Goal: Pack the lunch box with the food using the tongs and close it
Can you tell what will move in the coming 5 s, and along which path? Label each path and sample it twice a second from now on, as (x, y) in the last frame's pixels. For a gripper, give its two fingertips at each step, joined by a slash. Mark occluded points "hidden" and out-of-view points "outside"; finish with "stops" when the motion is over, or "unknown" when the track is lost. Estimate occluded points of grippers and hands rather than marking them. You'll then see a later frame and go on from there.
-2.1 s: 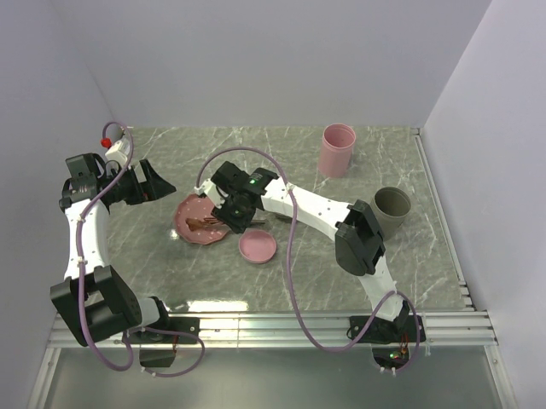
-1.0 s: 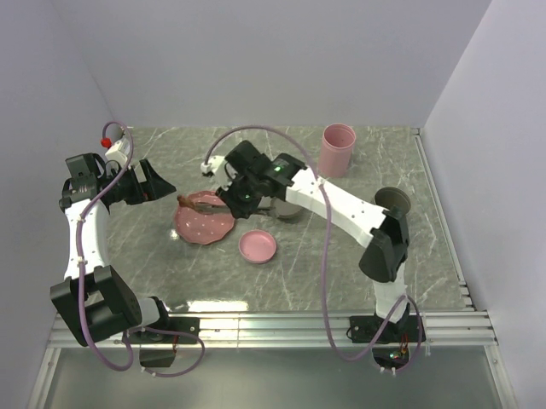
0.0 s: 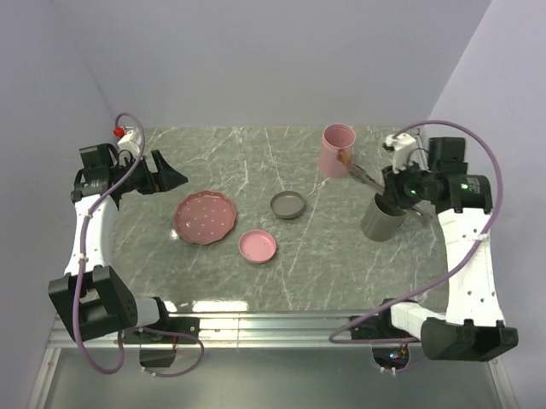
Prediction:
brown food piece: (345, 158) (406, 175) (403, 192) (396, 194) (392, 195) hidden hidden hidden hidden hidden hidden
metal tongs: (388, 193) (433, 207) (431, 220) (426, 219) (422, 215) (425, 202) (402, 177) (350, 167) (306, 166) (264, 177) (248, 182)
robot's right gripper: (383, 198)/(389, 195) (437, 220)/(444, 217) (436, 233)/(442, 230) (431, 231)/(437, 228) (428, 231)/(437, 226) (428, 221)/(441, 214) (394, 181)/(405, 175) (337, 171)/(346, 165) (302, 175)/(310, 169) (257, 187)/(265, 183) (244, 191)/(254, 187)

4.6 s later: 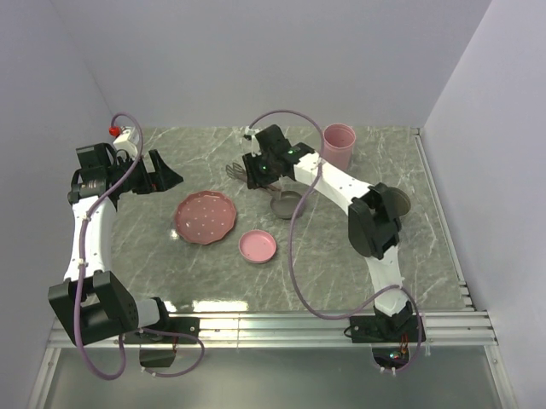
metal tongs: (253, 181) (247, 183) (245, 186) (244, 188) stops
robot's left gripper: (161, 181)/(182, 178) (161, 181)/(182, 178) (161, 181)/(182, 178) (161, 182)/(182, 179) (161, 182)/(182, 179) (160, 181)/(182, 178) (171, 178)/(192, 184) (258, 185)/(264, 205) (285, 196)/(284, 213) (285, 208)/(283, 220) (287, 213)/(285, 220)
robot's right gripper: (249, 187)/(258, 183) (241, 190)/(252, 186) (240, 195)/(255, 188) (238, 195)/(257, 187) (237, 195)/(257, 187) (240, 173)/(262, 165) (280, 157)/(301, 148) (351, 163)/(373, 159) (372, 175)/(394, 176) (380, 174)/(402, 176) (382, 173)/(403, 176)

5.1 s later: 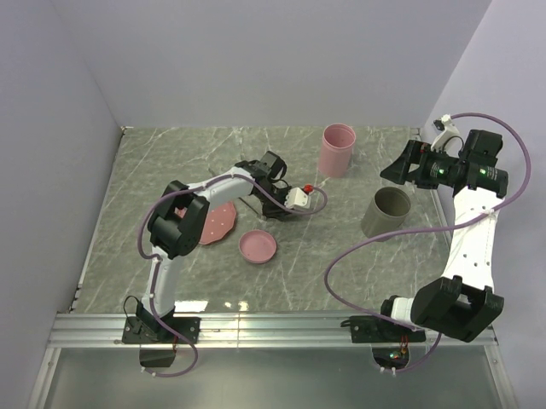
grey lid with brown handle: (293, 203) (300, 182) (289, 150) (271, 120) (266, 112) (265, 111) (277, 112) (325, 121) (370, 156) (391, 198) (393, 199)
robot's left gripper: (285, 215)/(284, 221) (290, 215)/(290, 215) (288, 153)/(288, 153) (271, 123)/(271, 123) (265, 109)/(265, 109) (264, 106)/(264, 106) (264, 109)/(263, 107) (250, 126)/(263, 126) (232, 150)/(254, 160) (212, 149)/(235, 165) (210, 151)/(233, 166)
robot's right gripper: (382, 173)/(404, 176) (381, 166)/(401, 169) (372, 137)/(386, 140) (328, 116)/(334, 118) (281, 103)/(283, 107) (268, 104)/(271, 105) (272, 106)/(272, 106) (335, 115)/(335, 115) (383, 138)/(383, 138) (393, 194)/(393, 194) (397, 190)/(397, 190)

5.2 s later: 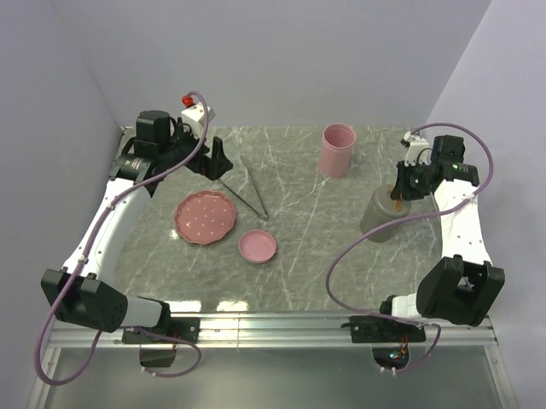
grey lid with brown handle: (392, 200) (391, 200) (390, 200) (389, 202) (386, 201) (380, 204) (370, 212) (355, 223) (335, 236) (321, 252) (316, 257)
grey cylindrical container: (385, 215) (384, 215) (384, 215) (384, 215) (381, 214) (375, 216) (365, 224) (352, 235) (333, 248) (319, 261) (315, 267)
robot's right gripper: (393, 195)/(393, 195) (393, 194)/(393, 194) (392, 195)/(392, 195) (391, 197)/(391, 197) (386, 197)/(386, 197) (380, 198)/(380, 198) (369, 207)/(369, 207) (354, 218)/(354, 218) (331, 233)/(331, 233) (317, 249)/(317, 249) (314, 254)/(314, 254)

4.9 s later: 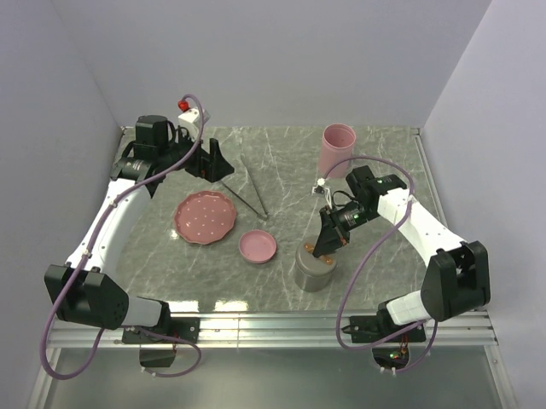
pink lid with brown handle: (257, 246) (257, 246) (257, 246) (257, 246) (257, 246) (259, 245) (264, 207) (252, 151) (242, 122) stops
robot's left gripper: (213, 158)/(234, 169) (212, 165)/(233, 177) (218, 190)/(228, 214) (254, 241)/(246, 261) (254, 255)/(248, 267) (253, 260)/(253, 260) (263, 228)/(263, 229) (257, 172)/(257, 172) (245, 134)/(245, 134) (247, 133)/(247, 133) (249, 137)/(249, 137)
robot's right gripper: (314, 254)/(314, 254) (316, 251)/(320, 245) (322, 226)/(334, 215) (347, 192)/(364, 187) (362, 179)/(386, 177) (372, 163)/(392, 168) (377, 150)/(388, 159) (339, 143)/(346, 150) (277, 122)/(273, 133) (259, 117)/(252, 127) (251, 123)/(247, 130)

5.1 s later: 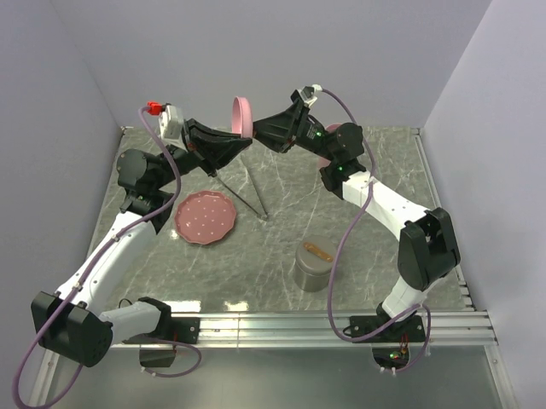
pink lid with brown handle: (242, 118) (243, 118) (254, 119) (290, 105) (330, 120) (341, 130) (339, 134) stops
robot's left gripper: (251, 138)/(251, 138) (251, 139)/(251, 139) (249, 133)/(257, 150) (242, 135)/(259, 155) (235, 149)/(254, 164) (234, 154)/(253, 169) stops
robot's right gripper: (250, 125)/(247, 130) (249, 127)/(249, 127) (259, 124)/(259, 124) (300, 102)/(300, 102) (341, 126)/(341, 126) (347, 129)/(347, 129) (343, 134)/(343, 134) (336, 134)/(346, 130) (334, 126)/(344, 123) stops

